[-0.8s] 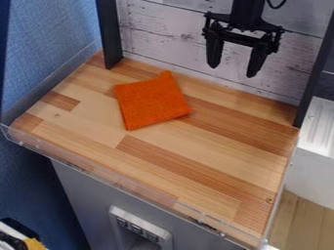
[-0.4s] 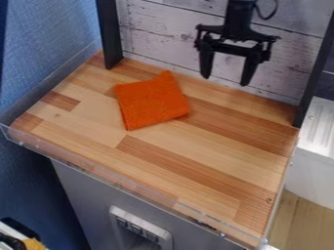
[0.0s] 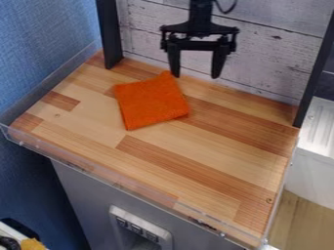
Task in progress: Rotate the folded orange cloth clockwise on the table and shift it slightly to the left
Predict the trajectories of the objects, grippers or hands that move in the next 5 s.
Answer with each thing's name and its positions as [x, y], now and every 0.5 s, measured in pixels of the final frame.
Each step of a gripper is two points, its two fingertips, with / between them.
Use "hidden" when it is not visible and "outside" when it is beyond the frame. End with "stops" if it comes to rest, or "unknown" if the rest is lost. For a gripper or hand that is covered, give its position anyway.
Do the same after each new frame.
folded orange cloth: [152, 101] [152, 101] [152, 101] [152, 101] [152, 101] [152, 101] [152, 101] [151, 101] [146, 98] [134, 94] [131, 93]
black robot gripper: [176, 77]/[214, 78] [150, 79]/[187, 74] [141, 80]/[177, 73] [143, 77]/[169, 72] [147, 80]/[162, 77] [154, 91]/[160, 90] [157, 97]/[163, 96] [156, 101]/[162, 100] [150, 101]/[156, 101] [138, 98]/[143, 99] [130, 82]/[142, 85]

